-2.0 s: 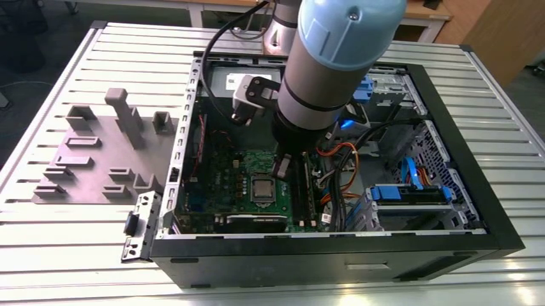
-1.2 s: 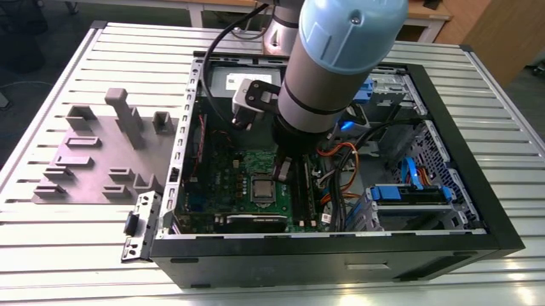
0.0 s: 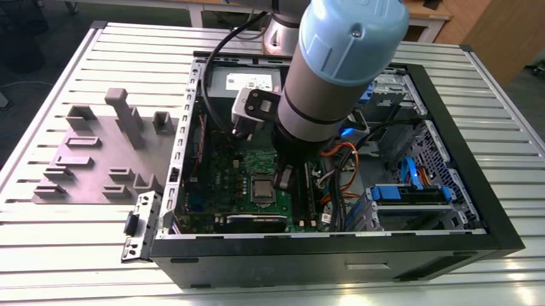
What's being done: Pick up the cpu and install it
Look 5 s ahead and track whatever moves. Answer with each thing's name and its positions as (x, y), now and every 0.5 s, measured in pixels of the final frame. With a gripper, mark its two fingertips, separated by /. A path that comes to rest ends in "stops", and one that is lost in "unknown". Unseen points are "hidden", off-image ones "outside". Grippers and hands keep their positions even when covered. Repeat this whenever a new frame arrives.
gripper: (284, 175)/(284, 175) (284, 177)/(284, 177) (284, 179)/(284, 179) (283, 180)/(283, 180) (283, 181)/(283, 181) (283, 184)/(282, 184) (282, 185)/(282, 185) (282, 187)/(282, 187) stops

